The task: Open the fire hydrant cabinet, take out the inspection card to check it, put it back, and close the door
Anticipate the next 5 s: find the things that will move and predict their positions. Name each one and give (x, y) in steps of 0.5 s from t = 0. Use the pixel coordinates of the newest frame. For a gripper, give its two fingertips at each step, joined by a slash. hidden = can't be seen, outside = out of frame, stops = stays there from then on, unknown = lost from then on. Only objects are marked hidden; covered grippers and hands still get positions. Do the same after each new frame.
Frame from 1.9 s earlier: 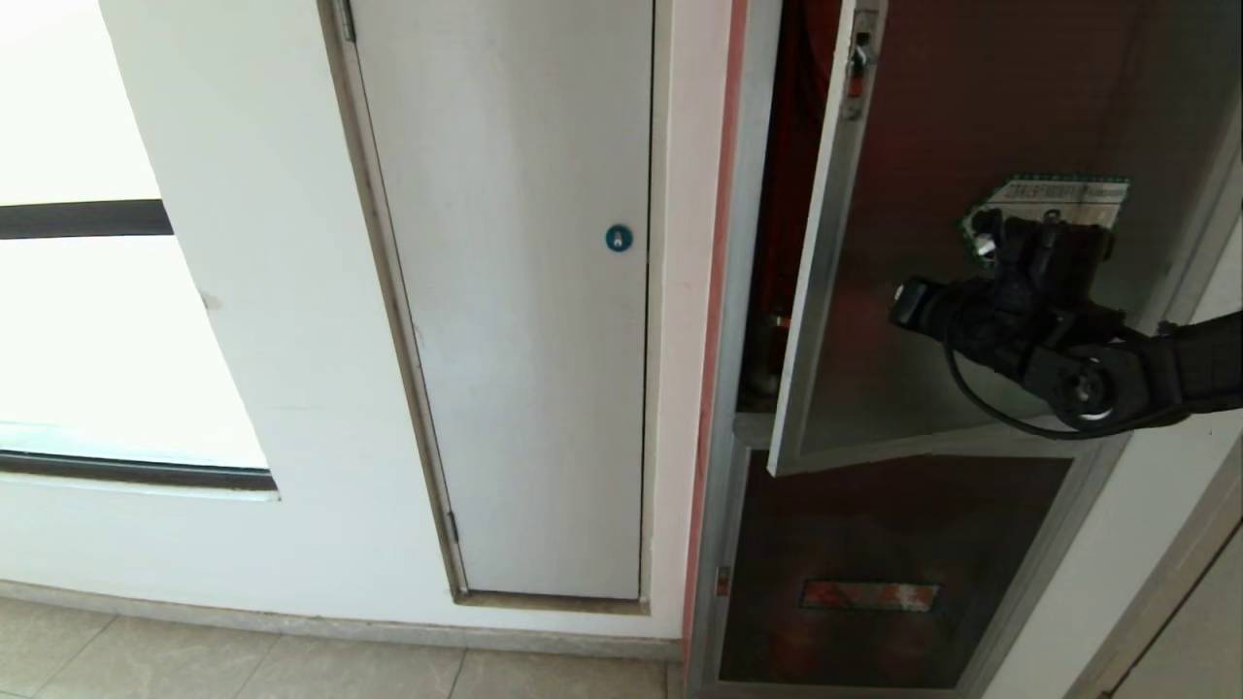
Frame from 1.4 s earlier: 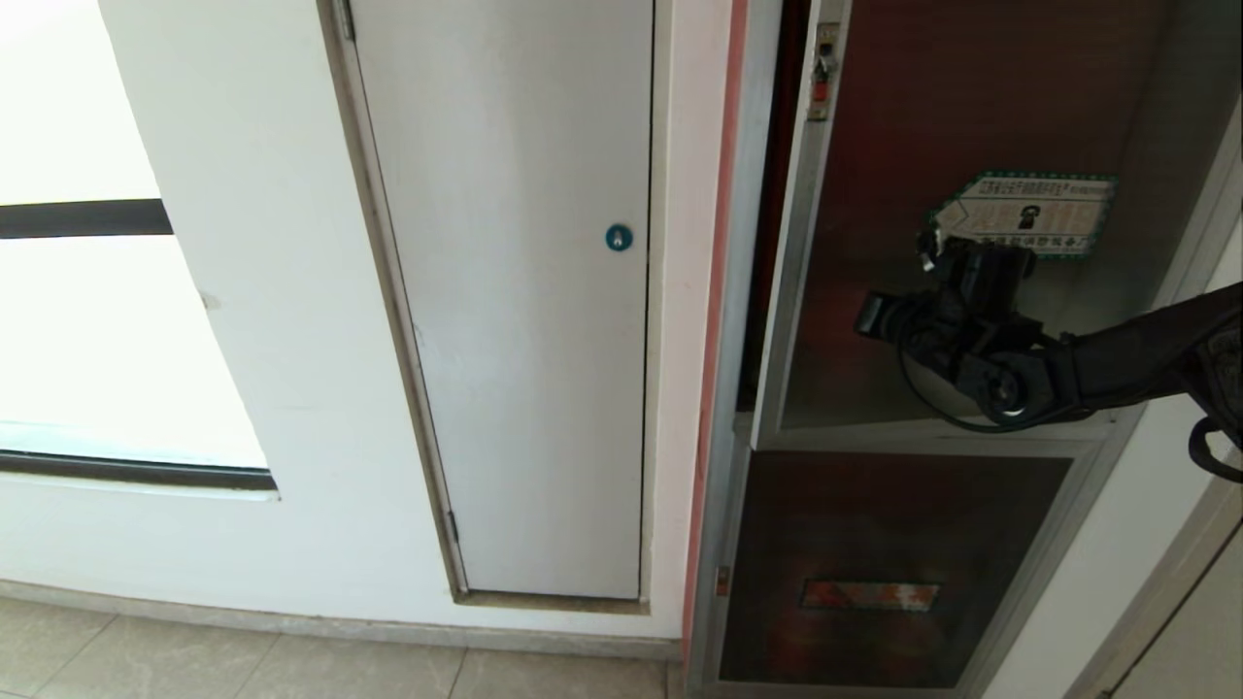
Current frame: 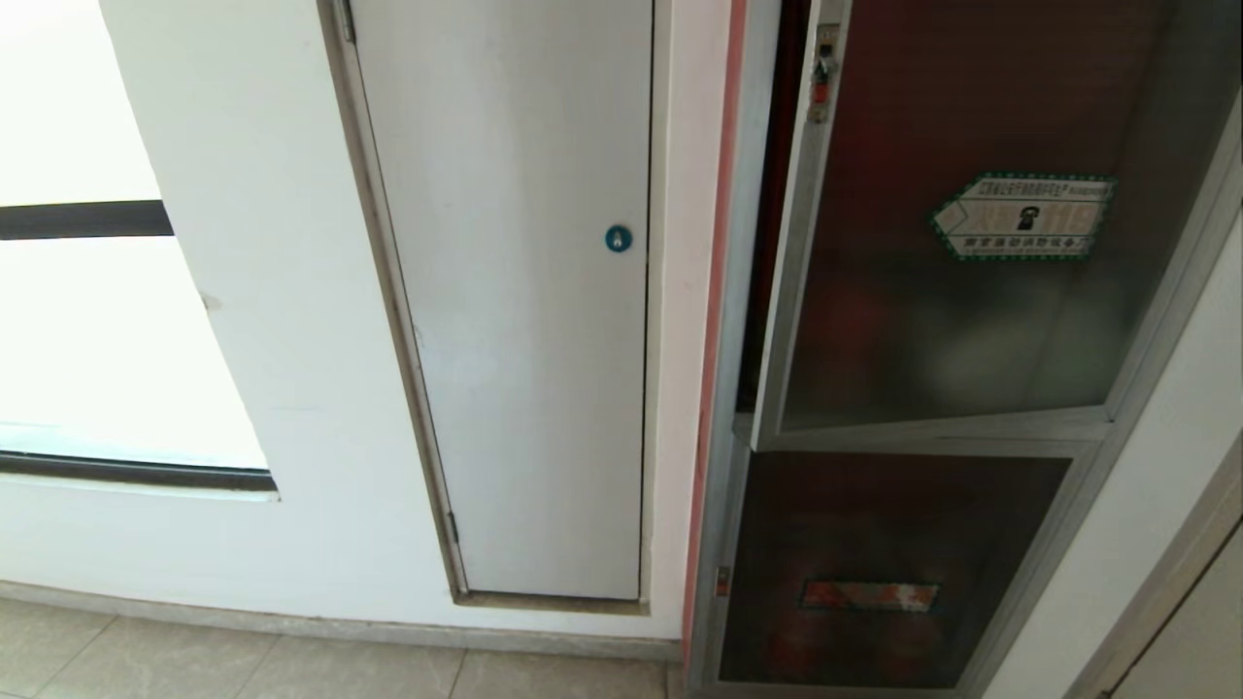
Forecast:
metal-framed glass hydrant cabinet door: (987, 208) (987, 208) (987, 208) (987, 208) (987, 208) (987, 208) (987, 208) (988, 209) (990, 211) (1020, 236) (1057, 278)

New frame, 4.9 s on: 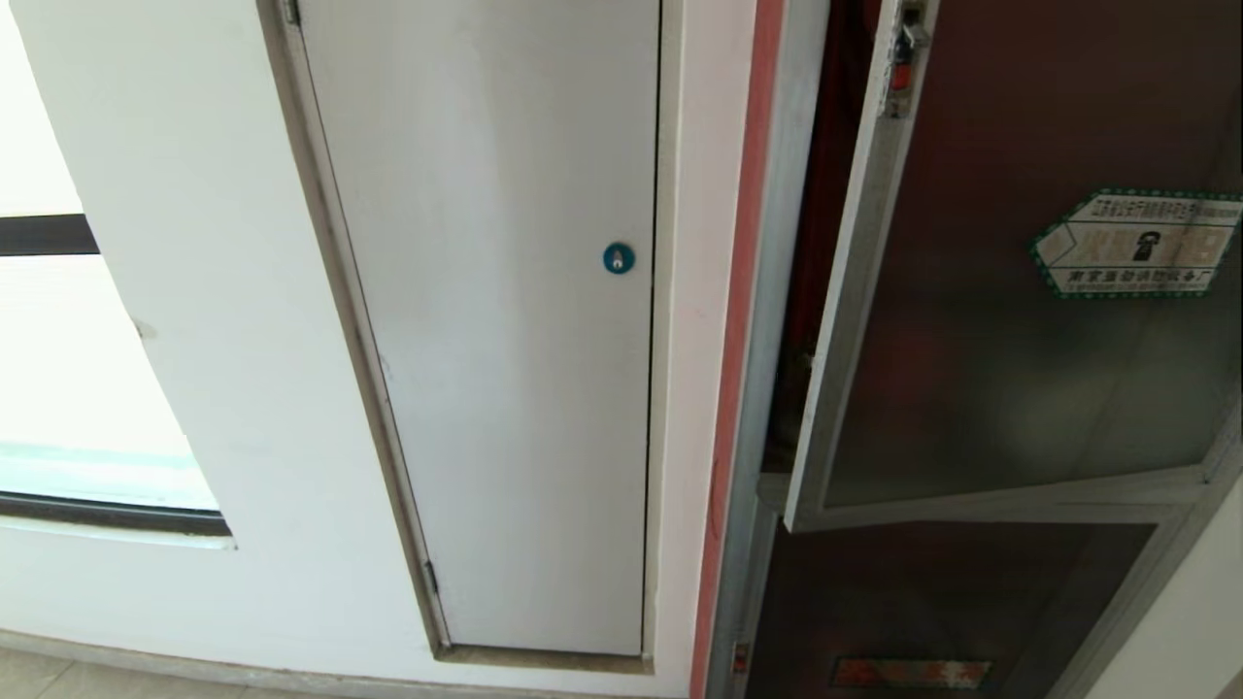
metal-framed glass hydrant cabinet door: (1049, 260) (1079, 326) (1112, 409) (1146, 507) (1158, 540) (1158, 540) (1158, 540) (1158, 540) (1158, 540) (1158, 540) (1139, 487)

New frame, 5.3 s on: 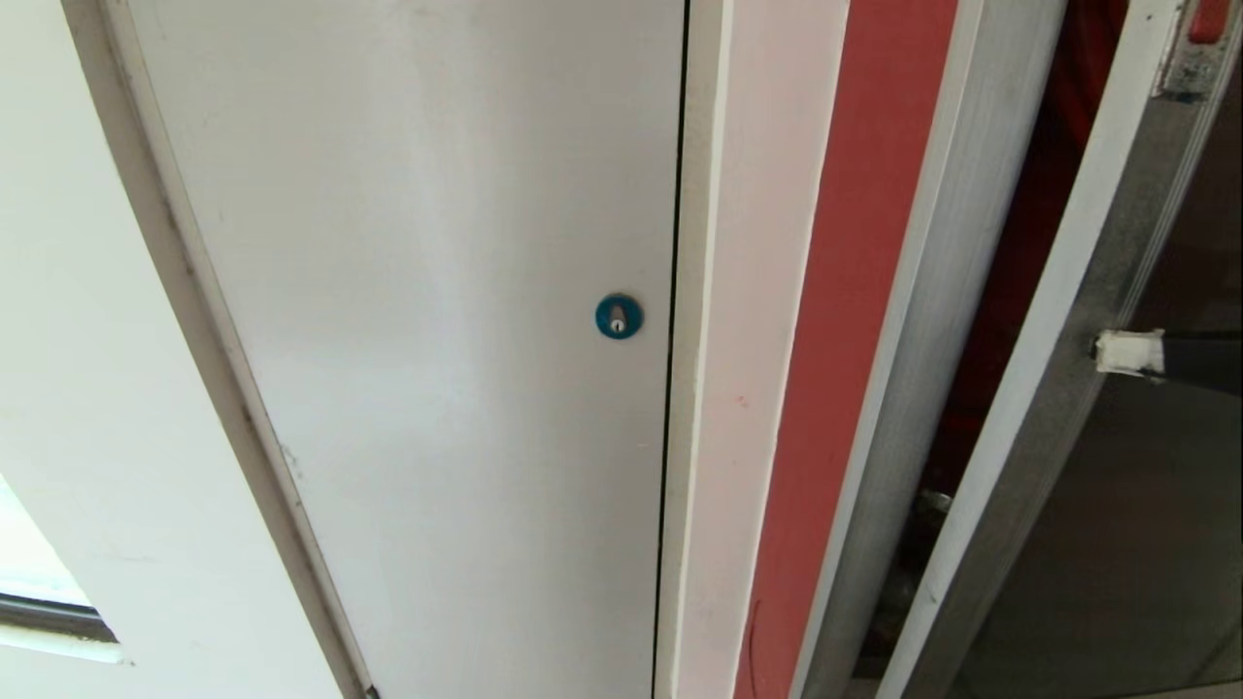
metal-framed glass hydrant cabinet door: (1115, 415) (1088, 386) stops
robot's right gripper: (1140, 336)/(1140, 335) (1035, 299)/(1036, 298) (1049, 290)/(1051, 289) (1148, 162)/(1149, 162) outside outside outside outside outside outside outside

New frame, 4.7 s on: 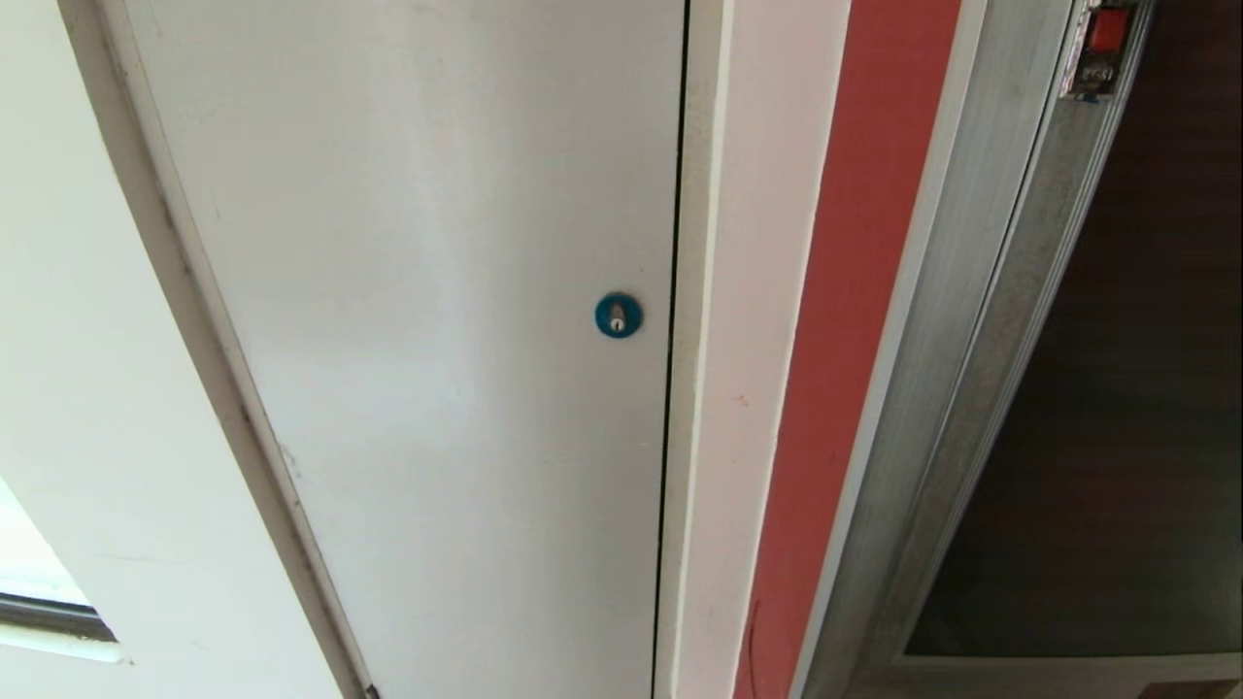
robot's right gripper: outside outside (1118, 49)/(1119, 50) (1116, 33)/(1117, 34) outside outside outside outside outside outside outside

